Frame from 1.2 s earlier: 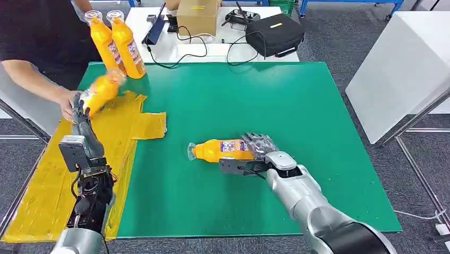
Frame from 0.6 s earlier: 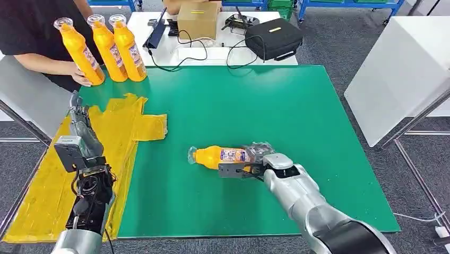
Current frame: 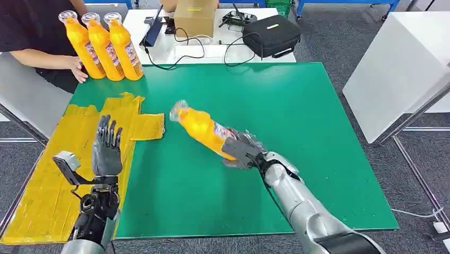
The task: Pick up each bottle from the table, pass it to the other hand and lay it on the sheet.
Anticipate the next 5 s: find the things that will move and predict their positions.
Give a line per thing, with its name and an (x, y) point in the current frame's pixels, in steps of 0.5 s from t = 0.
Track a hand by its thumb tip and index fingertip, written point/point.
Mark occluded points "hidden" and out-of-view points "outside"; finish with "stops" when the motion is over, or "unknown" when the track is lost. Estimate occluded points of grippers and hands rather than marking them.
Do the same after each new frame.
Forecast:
orange juice bottle: (208, 133) (212, 115) (203, 115) (193, 120) (182, 132) (175, 143) (173, 151) (167, 152) (153, 147) (115, 133) (126, 143)
left robot hand: (120, 128)/(109, 116) (128, 142)/(117, 130) (157, 153)/(147, 123) (182, 148)/(171, 115) (186, 140)/(172, 110) (184, 142)/(173, 115) (182, 149)/(177, 125) (177, 152)/(173, 128) (163, 144)/(155, 121) (134, 129)/(105, 104) (146, 147)/(129, 117)
right robot hand: (224, 161)/(229, 129) (222, 145)/(233, 112) (211, 147)/(224, 113) (195, 155)/(213, 124) (185, 167)/(203, 137) (181, 175)/(195, 145) (180, 179)/(191, 149) (175, 181)/(185, 149) (170, 180)/(176, 141) (175, 168)/(173, 130) (182, 163)/(180, 125)
human hand: (82, 63)/(88, 76) (84, 74)/(82, 86) outside outside outside outside outside outside outside outside outside

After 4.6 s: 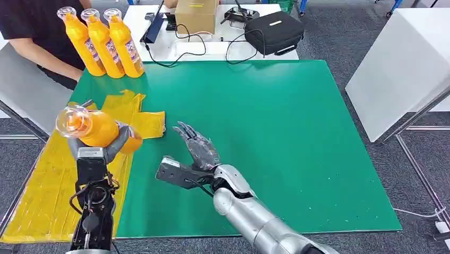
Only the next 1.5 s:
orange juice bottle: (102, 131) (132, 147) (145, 155) (144, 150)
left robot hand: (127, 128)/(91, 102) (151, 152)/(139, 120) (161, 162)/(163, 131) (159, 160)/(153, 130)
right robot hand: (176, 166)/(174, 127) (184, 162)/(181, 125) (188, 162)/(185, 126) (188, 164)/(185, 127)

